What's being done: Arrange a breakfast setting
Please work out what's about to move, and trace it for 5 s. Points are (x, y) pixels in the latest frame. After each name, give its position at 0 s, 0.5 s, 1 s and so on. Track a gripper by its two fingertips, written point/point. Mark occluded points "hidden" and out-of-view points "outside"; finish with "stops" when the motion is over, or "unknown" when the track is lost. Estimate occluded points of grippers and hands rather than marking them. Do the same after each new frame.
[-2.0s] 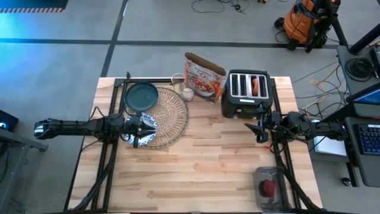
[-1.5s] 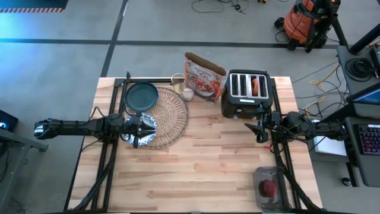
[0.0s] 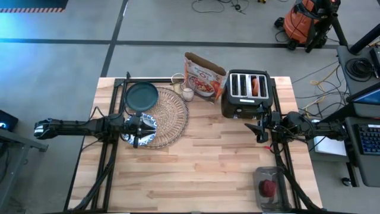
left gripper: (156, 129)/(156, 132) (156, 129)/(156, 132) (156, 127)/(156, 130) (156, 125)/(156, 128) (156, 124)/(156, 127) (156, 120)/(156, 123) (156, 114)/(156, 117) (146, 116)/(145, 122) (140, 117)/(138, 126) (138, 117)/(137, 127) (141, 123)/(140, 130)

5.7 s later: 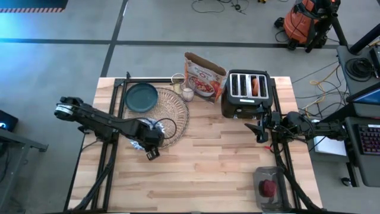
blue and white patterned bowl: (147, 134) (170, 141) (148, 163) (142, 180) (140, 187) stops
dark teal plate: (141, 97) (141, 97) (141, 97) (141, 97) (141, 97) (141, 97) (141, 97) (141, 97) (141, 97) (142, 100) (148, 109)
round wicker placemat: (156, 118) (156, 118) (156, 118) (156, 118) (156, 118) (156, 118) (156, 118) (156, 118) (156, 118) (157, 120) (164, 130)
left gripper: (146, 133)/(145, 134) (158, 141)/(157, 143) (142, 167)/(141, 168) (137, 183)/(136, 184) (136, 189)/(134, 191) (141, 184)/(134, 190) (156, 155)/(151, 161) (158, 129)/(155, 137) (153, 120)/(152, 126) (155, 123)/(154, 126) (161, 131)/(160, 133)

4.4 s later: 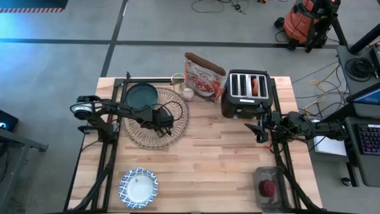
dark teal plate: (141, 97) (146, 108) (154, 117) (154, 118) (154, 119) (159, 122) (162, 126) (162, 127) (165, 127) (169, 130) (172, 132)
round wicker placemat: (156, 118) (163, 127) (169, 140) (169, 140) (171, 140) (179, 140) (184, 141) (185, 141) (188, 140) (193, 141) (196, 145)
left gripper: (154, 122)/(153, 124) (159, 129)/(159, 131) (166, 141)/(165, 143) (167, 138)/(164, 145) (164, 141)/(162, 145) (168, 143)/(167, 146) (173, 144)/(171, 147) (173, 142)/(171, 147) (180, 140)/(178, 143) (187, 142)/(186, 144) (191, 145)/(190, 148)

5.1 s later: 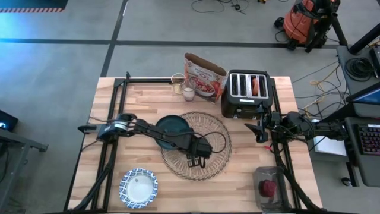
dark teal plate: (172, 132) (172, 132) (172, 132) (172, 132) (172, 131) (186, 132) (197, 136) (202, 140) (206, 145) stops
left gripper: (191, 145)/(190, 149) (178, 143)/(175, 151) (175, 144)/(173, 150) (176, 146)/(175, 149) (176, 146)/(175, 148) (182, 146)/(181, 148) (187, 148)/(186, 149) (189, 150)/(188, 152) (191, 152)/(191, 154) stops

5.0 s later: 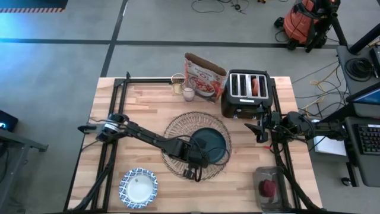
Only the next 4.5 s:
blue and white patterned bowl: (138, 188) (138, 188) (138, 188) (139, 188) (139, 188) (144, 185) (156, 171) (171, 151) (174, 144) (174, 146)
left gripper: (192, 149)/(189, 155) (176, 150)/(172, 156) (145, 166)/(139, 171) (142, 168)/(138, 173) (140, 171)/(137, 174) (142, 168)/(141, 169) (152, 154)/(151, 156) (163, 134)/(163, 136) (166, 127)/(166, 129) (165, 128)/(166, 131)

